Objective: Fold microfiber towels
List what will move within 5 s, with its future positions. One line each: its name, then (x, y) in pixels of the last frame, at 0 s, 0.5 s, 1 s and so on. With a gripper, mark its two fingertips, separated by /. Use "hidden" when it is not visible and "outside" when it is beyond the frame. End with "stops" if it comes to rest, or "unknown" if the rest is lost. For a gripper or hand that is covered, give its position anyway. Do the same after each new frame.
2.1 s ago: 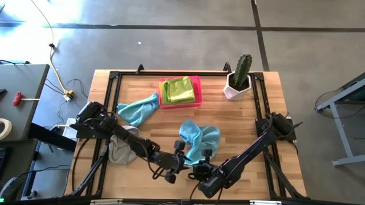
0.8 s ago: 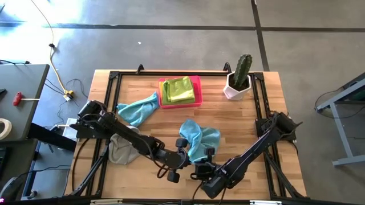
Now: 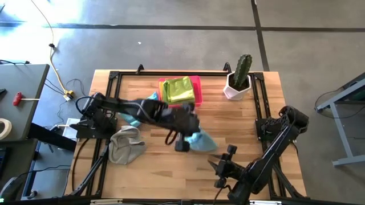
robot's left gripper: (200, 132)/(200, 132) (201, 128)/(201, 128) (200, 131)/(200, 131) (201, 126)/(201, 126) (201, 122)/(201, 122) (202, 120)/(202, 120) (202, 116)/(202, 116) stops
robot's right gripper: (208, 160)/(210, 155) (203, 146)/(206, 142) (203, 135)/(206, 131) (209, 138)/(211, 133) (204, 141)/(207, 137) (211, 142)/(215, 138) (211, 141)/(215, 137) (209, 136)/(214, 132) (209, 130)/(214, 127) (212, 129)/(217, 125) (212, 126)/(217, 122)

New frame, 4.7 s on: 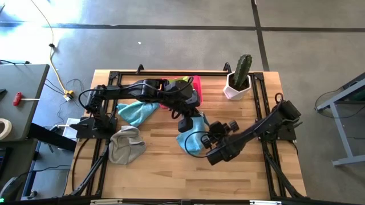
blue microfiber towel: (193, 134) (193, 134) (193, 134) (193, 135) (194, 136) (194, 137) (194, 134) (194, 113) (194, 107) (193, 118) (192, 108)
robot's left gripper: (200, 116)/(200, 116) (200, 116)/(200, 116) (197, 117)/(197, 117) (197, 118)/(197, 118) (197, 117)/(197, 117) (184, 124)/(184, 124) (172, 132)/(172, 132) (176, 102)/(176, 102) (179, 107)/(179, 107) (176, 106)/(176, 106) (172, 83)/(172, 83)
robot's right gripper: (211, 127)/(217, 124) (212, 125)/(217, 121) (210, 122)/(215, 117) (207, 125)/(210, 120) (207, 122)/(209, 119) (209, 125)/(209, 125) (217, 132)/(217, 132) (224, 107)/(224, 107) (224, 105)/(224, 105) (225, 107)/(225, 107) (227, 84)/(227, 84)

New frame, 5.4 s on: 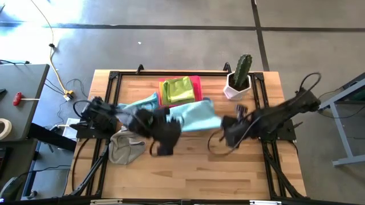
blue microfiber towel: (192, 116) (190, 147) (189, 149) (188, 143) (187, 141) (187, 139) (186, 136) (186, 134) stops
robot's left gripper: (173, 131)/(173, 131) (174, 173)/(174, 173) (172, 175)/(172, 175) (170, 149)/(170, 149) (168, 138)/(168, 138) (165, 131)/(165, 131) (165, 126)/(165, 126) (166, 121)/(166, 121) (166, 117)/(166, 119) (164, 111)/(165, 116) (175, 134)/(175, 138)
robot's right gripper: (227, 125)/(227, 125) (221, 168)/(221, 168) (217, 171)/(217, 171) (213, 143)/(213, 143) (210, 133)/(210, 133) (208, 129)/(208, 129) (207, 123)/(207, 123) (208, 121)/(208, 121) (208, 119)/(209, 115) (207, 136)/(207, 131) (212, 144)/(211, 139)

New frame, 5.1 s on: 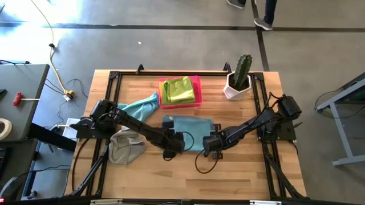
blue microfiber towel: (186, 133) (185, 134) (184, 136) (183, 137) (179, 139) stops
robot's left gripper: (173, 136)/(173, 140) (160, 122)/(160, 126) (172, 145)/(172, 150) (171, 167)/(171, 172) (171, 178)/(170, 183) (171, 177)/(171, 183) (172, 178)/(171, 183) (185, 167)/(184, 175) (191, 164)/(189, 171) (191, 163)/(190, 167) (191, 161)/(191, 161)
robot's right gripper: (211, 145)/(210, 140) (206, 145)/(205, 139) (210, 129)/(210, 125) (204, 143)/(203, 139) (193, 151)/(192, 147) (202, 147)/(201, 143) (200, 158)/(198, 154) (204, 156)/(203, 152) (210, 159)/(208, 154) (209, 160)/(208, 156) (197, 162)/(195, 157)

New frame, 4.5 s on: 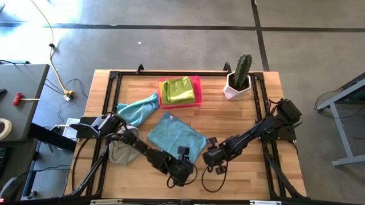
blue microfiber towel: (176, 140) (176, 140) (176, 139) (174, 139) (173, 140) (173, 141) (177, 162) (178, 161) (178, 156) (177, 154) (176, 153)
robot's left gripper: (191, 163)/(190, 167) (191, 161)/(191, 161) (190, 159)/(190, 159) (184, 160)/(184, 160) (180, 165)/(180, 165) (178, 170)/(178, 170) (180, 198)/(180, 198) (169, 169)/(169, 169) (164, 153)/(164, 153) (163, 151)/(163, 151) (153, 142)/(155, 147)
robot's right gripper: (209, 160)/(208, 156) (197, 162)/(195, 157) (192, 160)/(190, 154) (197, 153)/(196, 148) (199, 150)/(198, 147) (200, 154)/(200, 153) (203, 178)/(203, 177) (192, 158)/(192, 158) (186, 142)/(186, 142) (184, 139)/(184, 138) (189, 132)/(187, 127)

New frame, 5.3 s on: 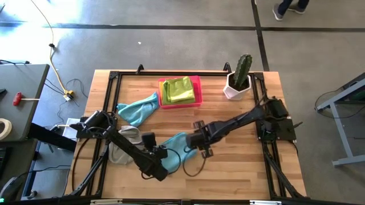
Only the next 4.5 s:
blue microfiber towel: (175, 153) (174, 153) (174, 153) (174, 153) (174, 152) (175, 152) (177, 150) (183, 145) (189, 118) (189, 90)
robot's left gripper: (153, 143)/(154, 148) (149, 135)/(150, 138) (153, 146)/(155, 149) (151, 153)/(156, 156) (153, 157)/(159, 159) (159, 152)/(165, 153) (164, 149)/(166, 150) (176, 146)/(176, 146) (191, 111)/(191, 112) (194, 82)/(194, 82)
robot's right gripper: (199, 144)/(197, 138) (197, 147)/(196, 141) (192, 147)/(192, 141) (189, 144)/(188, 138) (187, 144)/(187, 138) (187, 145)/(187, 139) (189, 145)/(189, 139) (195, 138)/(196, 132) (207, 125)/(209, 119) (208, 125)/(210, 119)

